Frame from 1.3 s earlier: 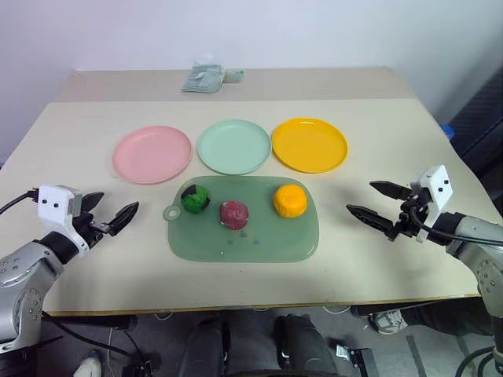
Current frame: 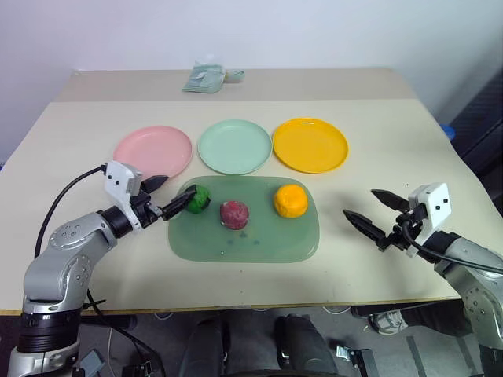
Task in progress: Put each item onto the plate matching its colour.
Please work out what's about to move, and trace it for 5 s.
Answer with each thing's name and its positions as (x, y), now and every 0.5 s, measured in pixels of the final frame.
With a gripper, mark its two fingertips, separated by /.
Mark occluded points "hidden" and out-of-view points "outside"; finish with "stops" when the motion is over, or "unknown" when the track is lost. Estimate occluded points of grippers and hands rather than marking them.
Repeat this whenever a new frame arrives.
green and black ball: (196, 199) (196, 199) (196, 198) (199, 180) (211, 152) (222, 148) (233, 143) (242, 142) (234, 135) (231, 130) (231, 130)
left gripper: (168, 177)/(196, 190) (178, 181)/(203, 200) (188, 183)/(205, 199) (199, 169)/(207, 180) (209, 141)/(217, 150) (222, 137)/(229, 146) (233, 133)/(240, 141) (235, 131)/(255, 137) (219, 121)/(249, 127) (215, 131)/(241, 143) (220, 162)/(239, 183)
right gripper: (370, 190)/(343, 210) (358, 199)/(334, 222) (339, 200)/(316, 229) (315, 196)/(294, 230) (311, 191)/(289, 224) (310, 191)/(288, 223) (306, 192)/(284, 224) (303, 192)/(281, 224) (304, 193)/(282, 225) (312, 195)/(289, 227) (322, 197)/(300, 229)

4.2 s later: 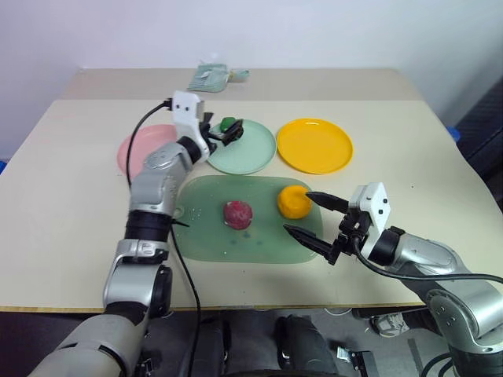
dark red ball: (239, 214) (239, 214) (239, 214) (239, 214) (235, 207) (200, 173) (160, 155) (154, 154) (159, 153) (158, 155) (152, 156)
yellow-orange ball: (296, 202) (296, 202) (296, 202) (296, 202) (296, 202) (296, 202) (296, 202) (293, 201) (293, 201) (295, 200) (313, 137)
left gripper: (212, 113)/(242, 119) (217, 143)/(240, 159) (222, 174)/(238, 199) (238, 196)/(251, 229) (229, 196)/(244, 217) (186, 166)/(212, 175) (134, 146)/(174, 148) (199, 167)/(222, 191) (215, 196)/(233, 225) (218, 205)/(234, 237) (219, 199)/(237, 229)
right gripper: (306, 193)/(283, 225) (316, 196)/(294, 228) (326, 198)/(304, 230) (320, 203)/(299, 234) (315, 205)/(294, 237) (309, 201)/(288, 232) (303, 196)/(282, 229) (313, 185)/(288, 210) (307, 181)/(282, 204) (305, 189)/(284, 207) (314, 126)/(299, 137)

